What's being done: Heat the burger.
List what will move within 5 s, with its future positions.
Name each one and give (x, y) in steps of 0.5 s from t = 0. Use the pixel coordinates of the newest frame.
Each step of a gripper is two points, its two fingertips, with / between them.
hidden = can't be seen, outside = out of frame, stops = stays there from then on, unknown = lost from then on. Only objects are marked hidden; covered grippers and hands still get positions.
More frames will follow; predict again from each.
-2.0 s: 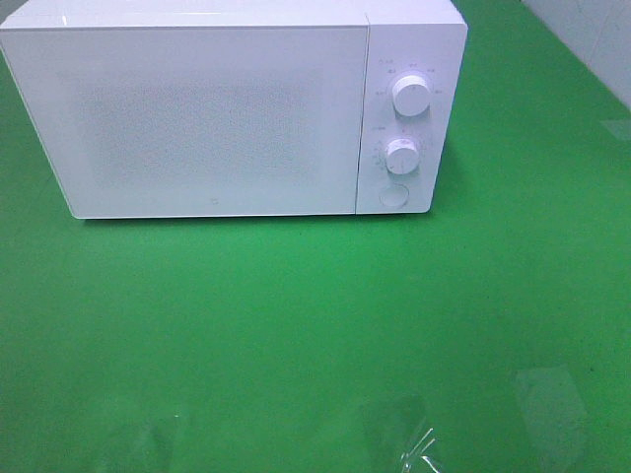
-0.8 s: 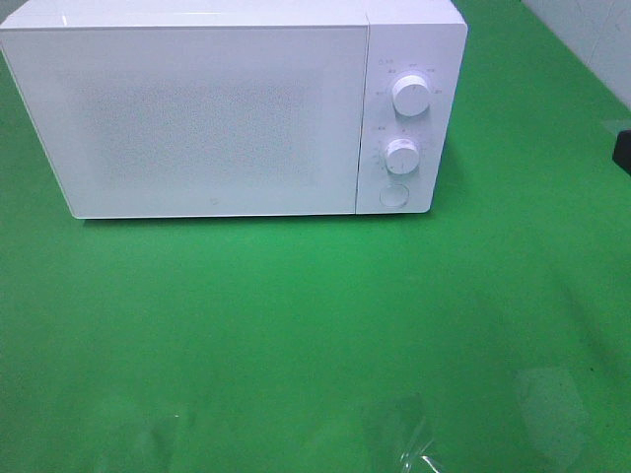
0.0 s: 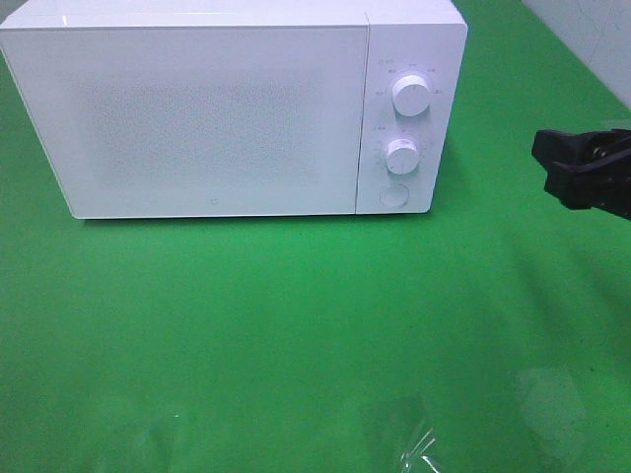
right gripper: (546, 184)/(534, 146) (506, 201)/(513, 162) (465, 220)/(483, 181) (425, 240)/(450, 201) (457, 212)/(477, 200) (450, 224)/(468, 220) (416, 230)/(431, 227) (403, 209)/(415, 206) (397, 199)/(409, 196) (384, 195)/(396, 193) (383, 195)/(394, 193)

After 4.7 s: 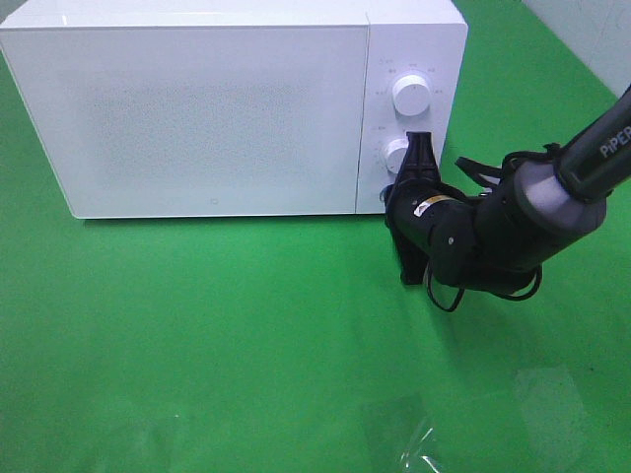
white microwave door: (197, 121) (197, 121) (174, 143) (130, 183) (86, 223) (65, 241) stops
right gripper: (383, 195)/(394, 193) (383, 194)/(394, 192) (383, 194)/(394, 192) (383, 194)/(394, 192) (383, 194)/(394, 192) (385, 196)/(397, 193) (389, 200)/(401, 194) (390, 202)/(403, 193) (391, 213)/(401, 201) (381, 222)/(403, 220) (396, 221)/(422, 223)

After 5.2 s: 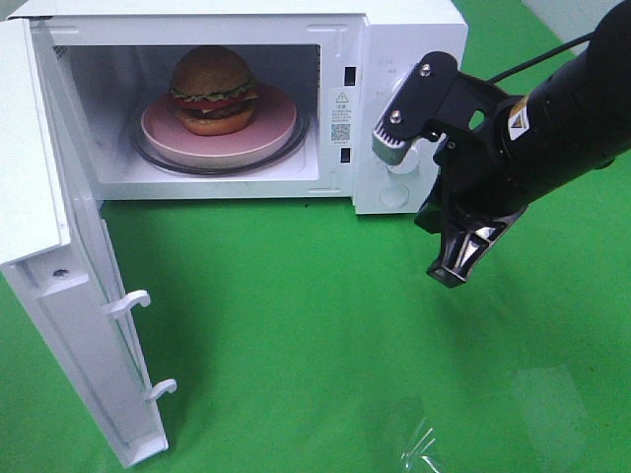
pink plate: (219, 125) (219, 125) (219, 125) (219, 125) (219, 125) (219, 125) (219, 125) (219, 125) (219, 129) (224, 140) (228, 151)
burger: (213, 91) (213, 91) (213, 91) (213, 91) (213, 91) (213, 91) (213, 91) (213, 91) (214, 94) (218, 102) (222, 111)
right gripper: (417, 221)/(435, 217) (441, 223)/(452, 213) (422, 249)/(441, 236) (350, 226)/(366, 215) (288, 209)/(303, 198) (261, 199)/(274, 185) (252, 192)/(265, 174) (243, 186)/(255, 162) (238, 173)/(247, 155) (244, 182)/(252, 165) (251, 192)/(257, 175)

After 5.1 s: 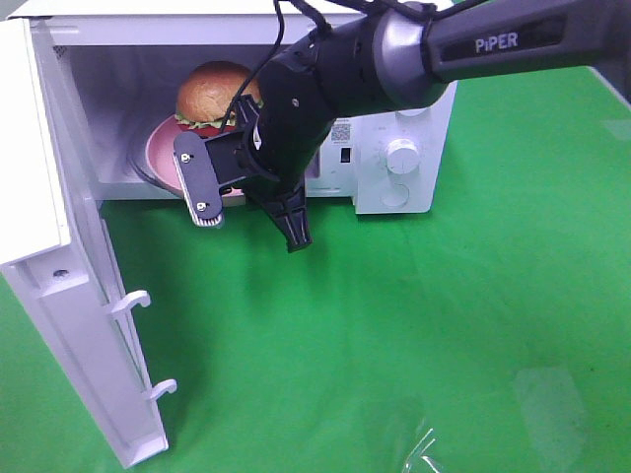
pink plate: (229, 153) (235, 159) (249, 168) (298, 184) (357, 202) (432, 240) (516, 266) (603, 261) (629, 260) hidden hidden
burger: (223, 112) (227, 117) (239, 123) (286, 131) (343, 141) (418, 173) (507, 200) (608, 206) hidden hidden hidden
right gripper: (252, 194)/(258, 177) (267, 202)/(273, 185) (290, 212)/(295, 194) (348, 232)/(354, 212) (430, 264)/(437, 243) (517, 308)/(525, 286) (598, 334)/(601, 312) (629, 328)/(629, 305) (629, 321)/(629, 298) (629, 331)/(629, 309) (629, 339)/(629, 319)

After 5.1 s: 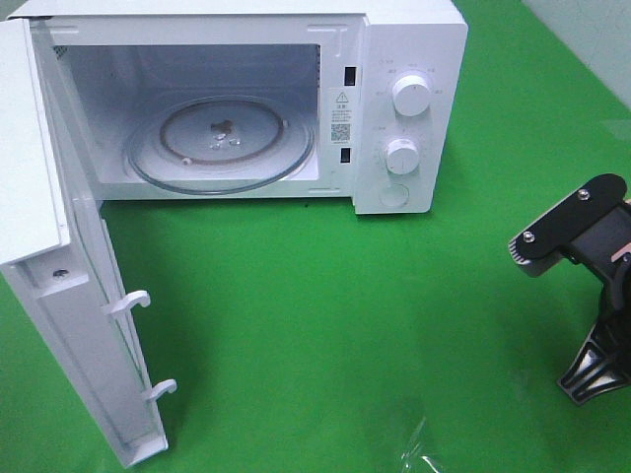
right gripper: (629, 341)/(629, 321) (624, 367)/(629, 349) (603, 389)/(613, 376) (591, 400)/(610, 381) (573, 407)/(605, 374) (572, 357)/(592, 322) (554, 318)/(579, 286) outside outside outside outside

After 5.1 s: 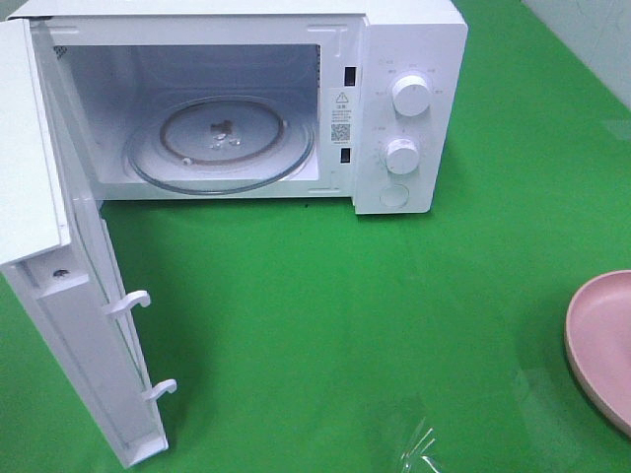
white microwave door: (65, 241) (65, 241) (65, 241) (65, 241) (65, 241) (65, 241) (65, 241) (65, 241) (116, 211) (185, 155) (199, 131)
left gripper: outside outside outside outside outside outside outside outside (67, 229)/(58, 174) (150, 193)/(138, 147) (194, 160)/(177, 119)

